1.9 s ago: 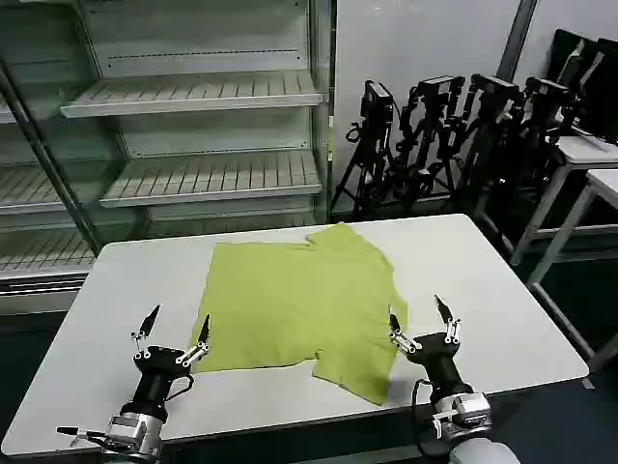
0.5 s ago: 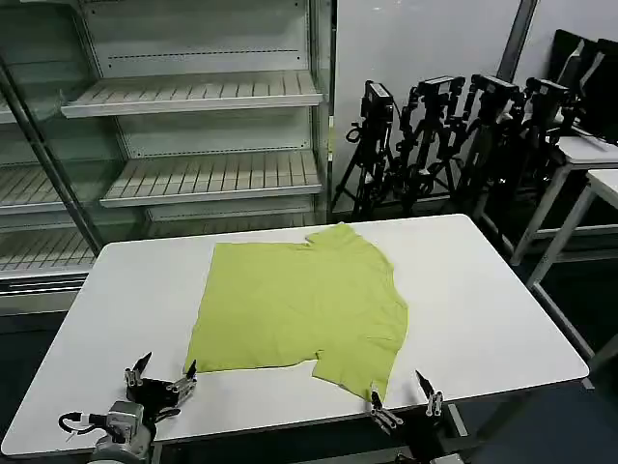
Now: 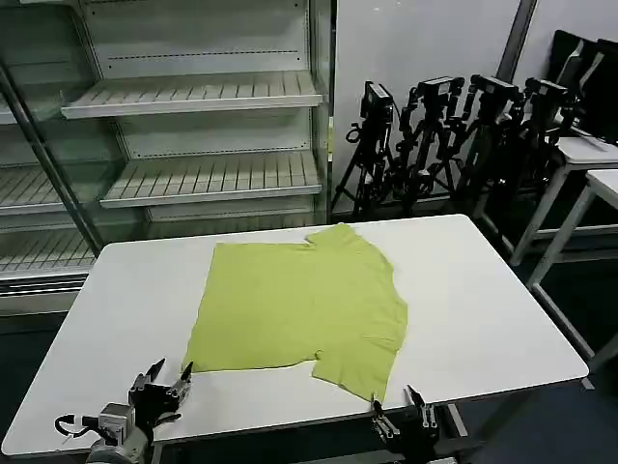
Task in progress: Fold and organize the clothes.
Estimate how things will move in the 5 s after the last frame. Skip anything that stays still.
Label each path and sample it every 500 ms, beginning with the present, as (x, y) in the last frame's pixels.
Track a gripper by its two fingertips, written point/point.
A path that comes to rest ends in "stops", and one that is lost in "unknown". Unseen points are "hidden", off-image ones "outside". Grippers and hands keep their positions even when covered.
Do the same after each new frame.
green T-shirt: (305, 307) (304, 307) (304, 305) (303, 300) (302, 291) (301, 284) stops
robot's left gripper: (180, 370)/(180, 370) (187, 374)/(188, 374) (193, 354)/(193, 354) (195, 322)/(196, 322) (196, 307)/(196, 307) (196, 304)/(197, 304) (196, 300)/(196, 300) (181, 298)/(211, 297) (172, 302)/(204, 302) (175, 317)/(207, 320) (194, 322)/(195, 322)
robot's right gripper: (385, 390)/(385, 390) (379, 390)/(379, 390) (385, 351)/(385, 351) (384, 307)/(384, 307) (374, 273)/(374, 273) (370, 261)/(370, 261) (369, 257)/(369, 257) (357, 262)/(387, 254) (376, 280)/(407, 273) (380, 310)/(411, 302) (393, 314)/(393, 314)

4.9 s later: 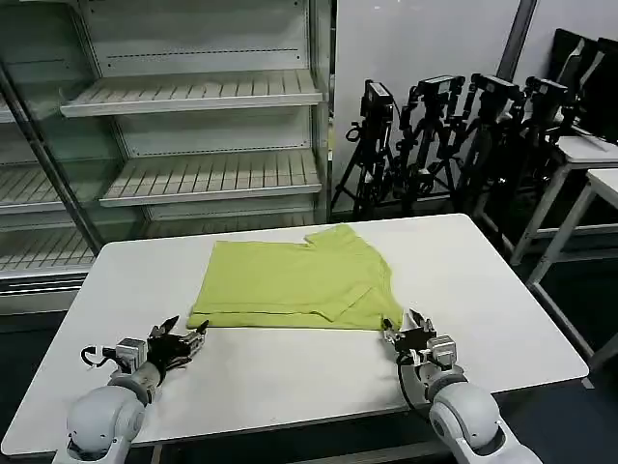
green T-shirt: (300, 282) (302, 293) (303, 304) (304, 315) (305, 326) (306, 337) stops
robot's left gripper: (194, 321)/(194, 321) (197, 327)/(197, 327) (198, 343)/(199, 343) (194, 374)/(195, 374) (170, 407)/(209, 414) (143, 383)/(186, 390) (160, 334)/(199, 343) (173, 298)/(206, 307) (181, 286)/(211, 292) (189, 286)/(204, 288) (202, 291)/(203, 291)
robot's right gripper: (394, 312)/(394, 312) (391, 318)/(391, 318) (401, 333)/(401, 333) (424, 352)/(424, 352) (410, 373)/(445, 361) (427, 346)/(465, 336) (378, 280)/(411, 273) (344, 246)/(373, 240) (343, 251)/(370, 245) (345, 258)/(371, 252) (354, 261)/(354, 261)

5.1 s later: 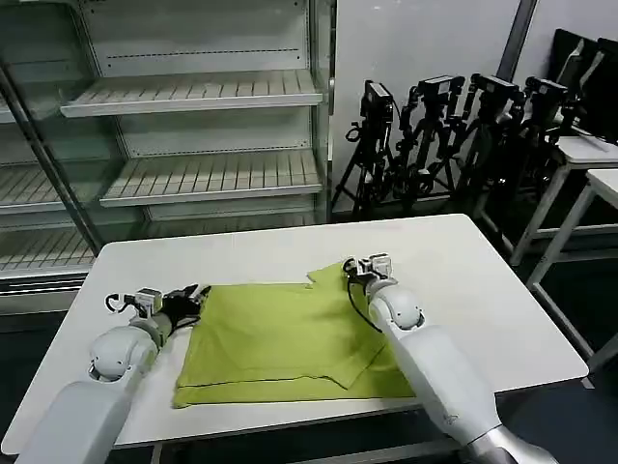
green T-shirt: (305, 340) (305, 341) (305, 342) (305, 347) (305, 353) (305, 358) stops
robot's left gripper: (204, 292)/(205, 293) (208, 293)/(208, 293) (204, 290)/(204, 290) (206, 295)/(207, 295) (203, 312)/(204, 312) (201, 321)/(201, 322) (203, 333)/(204, 333) (203, 342)/(203, 343) (188, 344)/(221, 353) (182, 340)/(218, 346) (176, 359)/(213, 358)
robot's right gripper: (353, 262)/(353, 262) (350, 257)/(350, 257) (356, 262)/(356, 262) (367, 271)/(367, 271) (378, 293)/(378, 293) (385, 305)/(385, 305) (390, 313)/(390, 313) (390, 320)/(390, 320) (374, 335)/(406, 326) (390, 329)/(424, 320) (397, 331)/(433, 322)

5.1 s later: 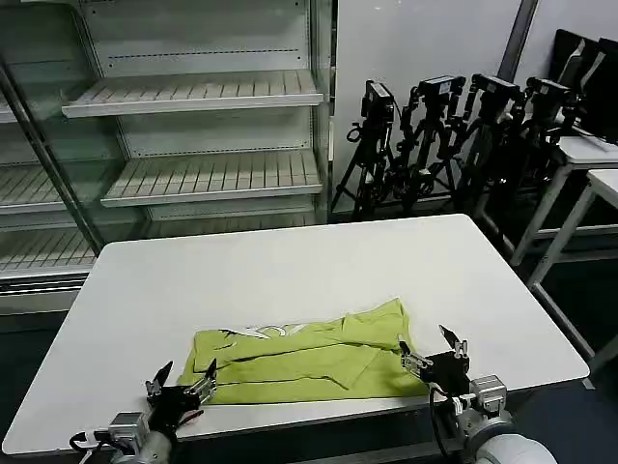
green T-shirt: (305, 361) (307, 361) (302, 361) (273, 362) (223, 365) (222, 366) (237, 366) (245, 366) stops
robot's left gripper: (177, 363)/(214, 361) (204, 376)/(204, 376) (205, 371)/(205, 371) (149, 360)/(149, 360) (97, 326)/(97, 326) (192, 333)/(192, 333) (258, 352)/(258, 352) (272, 351)/(272, 351) (281, 350)/(281, 351) (265, 338)/(299, 354) (245, 317)/(282, 330)
robot's right gripper: (398, 331)/(434, 322) (399, 335)/(435, 326) (397, 338)/(433, 330) (394, 336)/(429, 326) (395, 332)/(431, 323) (399, 336)/(435, 327) (403, 334)/(439, 326) (401, 335)/(437, 327) (400, 335)/(437, 327) (404, 330)/(441, 322) (408, 316)/(446, 307)

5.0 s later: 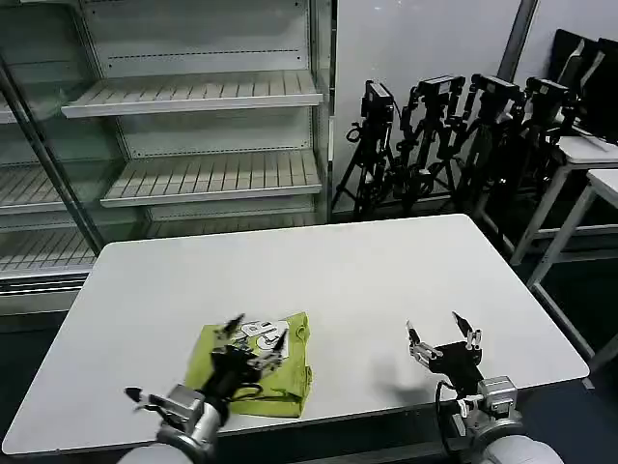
green T-shirt: (248, 366) (248, 366) (248, 366) (250, 366) (216, 355) (181, 344) (151, 337) (140, 345) (208, 345) (259, 334) (277, 328)
robot's left gripper: (245, 317)/(282, 330) (173, 330)/(212, 333) (176, 353)/(212, 351) (208, 356)/(208, 356) (218, 360)/(219, 360) (223, 336)/(224, 336) (78, 291)/(79, 291) (88, 288)/(89, 288) (278, 348)/(278, 348) (298, 310)/(299, 310) (305, 284)/(340, 286)
robot's right gripper: (408, 316)/(446, 307) (411, 307)/(450, 298) (409, 311)/(448, 301) (407, 313)/(446, 303) (405, 314)/(443, 305) (396, 316)/(434, 306) (387, 314)/(425, 304) (394, 316)/(433, 306) (407, 312)/(446, 303) (426, 301)/(466, 293) (448, 276)/(489, 267)

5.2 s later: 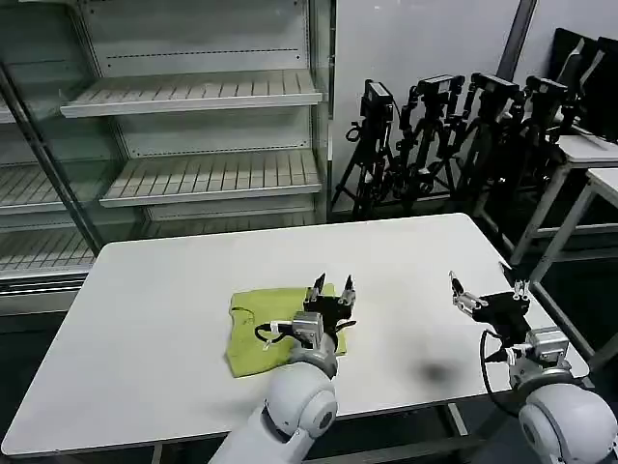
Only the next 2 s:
robot's left gripper: (320, 276)/(356, 278) (251, 238)/(288, 243) (150, 266)/(190, 272) (125, 276)/(167, 283) (129, 277)/(171, 285)
robot's right gripper: (451, 267)/(492, 258) (435, 255)/(475, 247) (386, 259)/(422, 249) (376, 259)/(411, 249) (381, 255)/(416, 245)

